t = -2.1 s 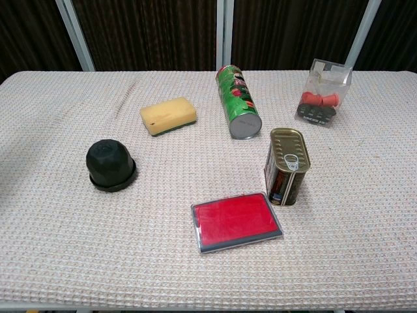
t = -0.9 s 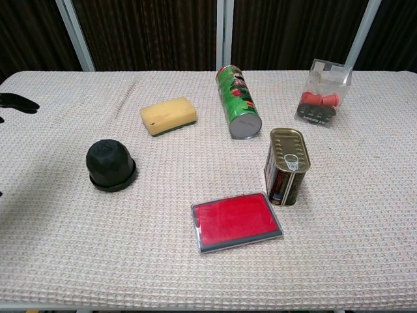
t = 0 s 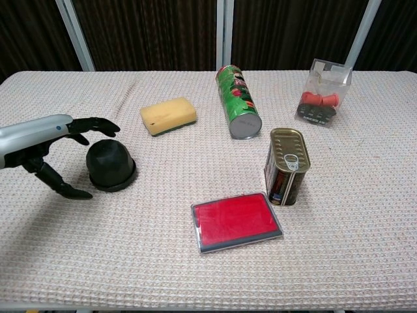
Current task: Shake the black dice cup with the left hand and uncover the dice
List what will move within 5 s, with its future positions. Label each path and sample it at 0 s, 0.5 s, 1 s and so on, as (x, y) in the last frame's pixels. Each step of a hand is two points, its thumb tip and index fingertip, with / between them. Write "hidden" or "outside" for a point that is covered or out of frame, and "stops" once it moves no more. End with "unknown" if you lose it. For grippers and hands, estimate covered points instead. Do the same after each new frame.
black dice cup cover: (109, 163) (109, 163) (109, 163) (109, 163) (109, 163) (109, 163) (106, 149) (99, 105) (91, 46) (85, 100) (108, 48)
black dice cup base tray: (113, 174) (113, 174) (113, 174) (113, 174) (113, 174) (113, 174) (111, 160) (104, 118) (96, 60) (90, 114) (113, 64)
left robot hand: (91, 196)/(119, 130) (109, 190)/(134, 129) (111, 190)/(135, 128) (113, 193)/(137, 133) (113, 194)/(136, 137) (116, 193)/(137, 141) (113, 178)/(132, 135) (107, 139)/(127, 98) (99, 84)/(122, 47) (89, 134)/(113, 99) (115, 89)/(142, 55)

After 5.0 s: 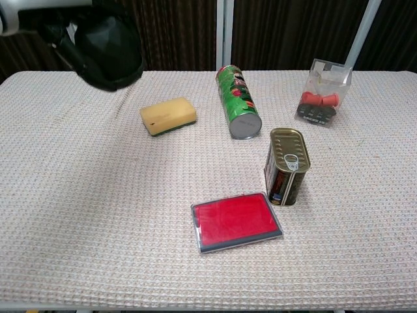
black dice cup cover: (108, 48) (134, 124) (66, 69) (117, 108) (144, 122) (100, 83) (114, 88) (140, 101) (127, 81) (108, 85) (82, 76)
black dice cup base tray: (113, 64) (136, 138) (68, 83) (119, 121) (148, 136) (103, 95) (117, 101) (142, 115) (129, 94) (111, 99) (85, 89)
left robot hand: (115, 89)/(142, 55) (128, 163)/(164, 124) (68, 100)/(87, 70) (113, 143)/(144, 109) (139, 164)/(177, 122) (99, 118)/(126, 79) (114, 123)/(140, 85) (139, 138)/(167, 98) (127, 113)/(151, 77) (112, 123)/(136, 84) (88, 111)/(108, 73)

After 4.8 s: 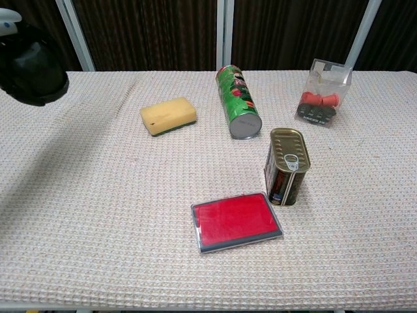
black dice cup cover: (35, 69) (151, 85) (159, 85) (97, 61) (151, 85) (109, 87) (108, 122) (96, 134) (96, 136) (96, 139) (95, 142)
black dice cup base tray: (39, 82) (154, 98) (162, 98) (100, 75) (153, 99) (113, 101) (111, 134) (99, 145) (99, 148) (100, 151) (100, 153)
left robot hand: (44, 104)/(64, 67) (154, 120)/(175, 83) (161, 119)/(184, 83) (101, 96)/(124, 63) (151, 120)/(176, 86) (113, 119)/(135, 86) (109, 155)/(134, 119) (98, 162)/(119, 130) (100, 164)/(122, 128) (99, 166)/(123, 125) (94, 163)/(121, 120)

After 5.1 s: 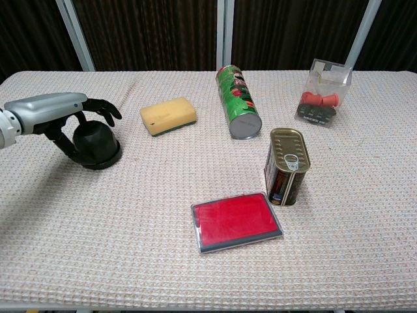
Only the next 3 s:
black dice cup cover: (95, 142) (95, 143) (98, 140) (89, 121) (73, 105) (79, 112) (81, 115)
left robot hand: (93, 162)/(121, 118) (89, 158)/(117, 115) (93, 153)/(116, 118) (83, 133)/(106, 96) (69, 113)/(87, 71) (68, 103)/(86, 49) outside

